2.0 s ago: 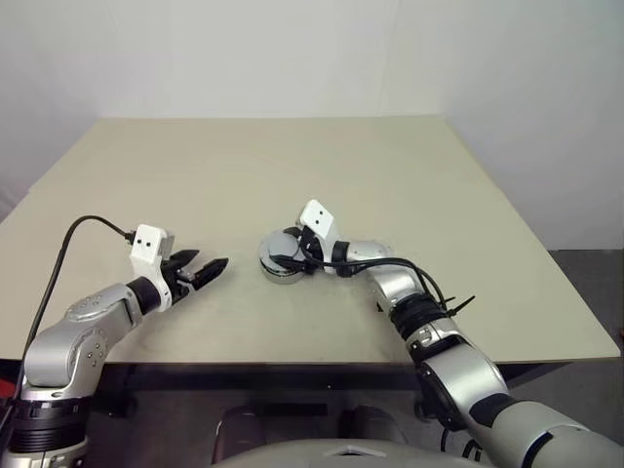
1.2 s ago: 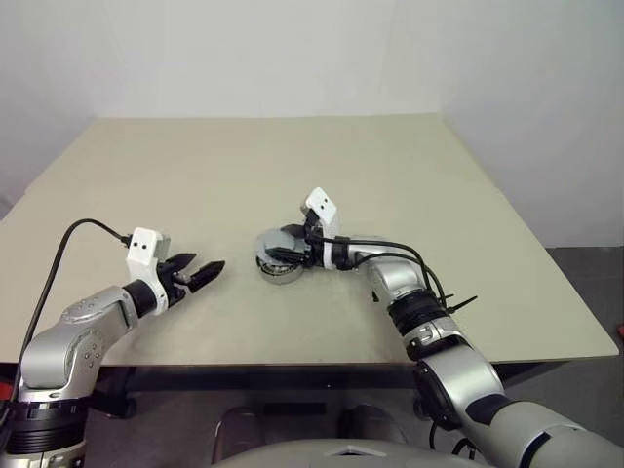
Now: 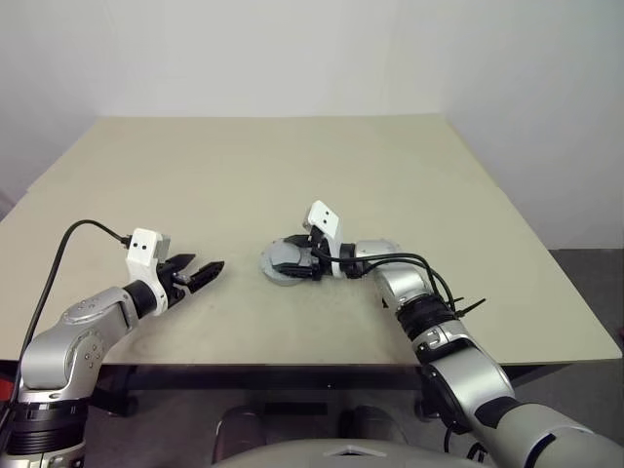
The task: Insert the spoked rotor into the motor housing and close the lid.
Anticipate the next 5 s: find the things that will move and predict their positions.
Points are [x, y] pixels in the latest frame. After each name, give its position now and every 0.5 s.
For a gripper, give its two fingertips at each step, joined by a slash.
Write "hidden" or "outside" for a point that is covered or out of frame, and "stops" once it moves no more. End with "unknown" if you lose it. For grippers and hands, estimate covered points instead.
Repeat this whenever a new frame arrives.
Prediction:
left gripper: [196, 254]/[224, 261] [196, 255]/[225, 263] [197, 256]/[225, 264] [197, 256]/[225, 264] [196, 256]/[224, 264] [211, 249]/[239, 254] [246, 241]/[265, 238] [268, 247]/[274, 239] [270, 253]/[276, 245] [273, 260]/[277, 251] [275, 263]/[279, 254]

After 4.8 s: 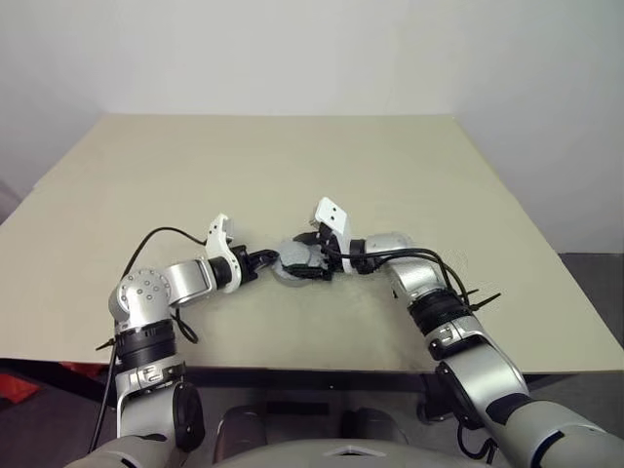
gray round lid: [294, 257] [295, 258] [298, 258] [300, 258] [299, 259] [295, 259] [292, 258] [290, 258] [289, 258] [286, 245] [281, 220]
gray motor housing: [294, 264] [295, 265] [298, 266] [300, 266] [299, 266] [295, 266] [292, 266] [290, 267] [289, 268] [286, 253] [282, 227]
left gripper: [275, 262]/[279, 254] [275, 263]/[280, 255] [277, 265]/[282, 259] [280, 267]/[284, 260] [278, 268]/[283, 261] [276, 268]/[280, 261] [271, 268]/[276, 261] [268, 267]/[272, 259] [265, 266]/[268, 258] [258, 255]/[262, 247] [243, 236]/[248, 226]
right gripper: [292, 239]/[282, 267] [293, 230]/[281, 258] [306, 229]/[295, 243] [326, 241]/[320, 236] [325, 254]/[319, 249] [315, 259]/[309, 252] [301, 262]/[293, 253] [293, 264]/[283, 253] [287, 267]/[276, 256] [286, 253]/[276, 241] [283, 228]/[273, 213]

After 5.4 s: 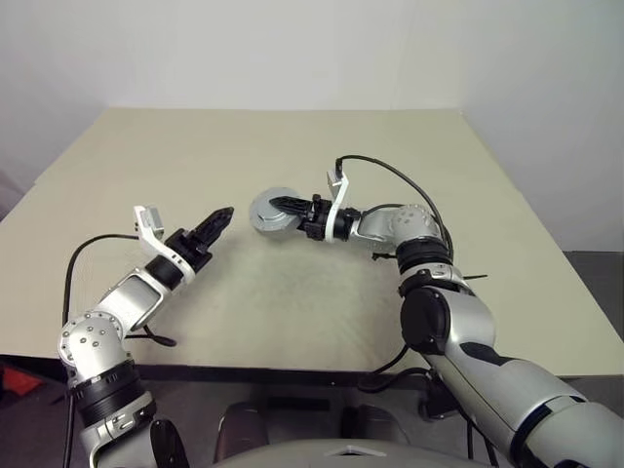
gray round lid: [276, 209] [264, 208] [265, 210] [266, 205] [266, 202] [264, 200] [257, 204] [250, 208] [179, 217] [140, 244] [133, 253]
gray motor housing: [277, 215] [265, 214] [266, 216] [267, 212] [267, 209] [265, 208] [258, 211] [251, 214] [181, 224] [142, 251] [136, 260]
left gripper: [229, 221]/[234, 208] [246, 227]/[253, 205] [243, 224]/[243, 198] [243, 221]/[245, 204] [243, 220]/[245, 205] [242, 218]/[243, 203] [234, 220]/[234, 206] [226, 222]/[225, 209] [160, 237]/[155, 224] [123, 264]/[118, 252] [118, 271]/[113, 257]
right gripper: [278, 217]/[268, 201] [269, 217]/[258, 200] [269, 219]/[257, 201] [270, 215]/[259, 196] [270, 212]/[259, 193] [268, 211]/[257, 191] [270, 210]/[257, 190] [272, 209]/[257, 188] [275, 209]/[261, 190] [277, 211]/[264, 192] [279, 213]/[265, 194]

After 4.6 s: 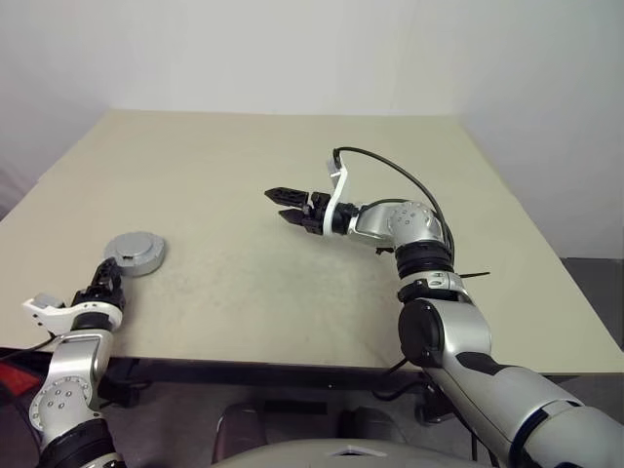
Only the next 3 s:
left gripper: [117, 270]/[112, 257] [119, 271]/[113, 257] [85, 278]/[79, 264] [101, 252]/[97, 240] [186, 218]/[212, 219] [222, 220]/[246, 232] [239, 222]/[262, 238]
right gripper: [278, 212]/[264, 192] [279, 213]/[265, 195] [284, 220]/[268, 203] [279, 217]/[272, 212] [322, 200]/[311, 214] [341, 213]/[335, 236] [349, 221]/[345, 248]

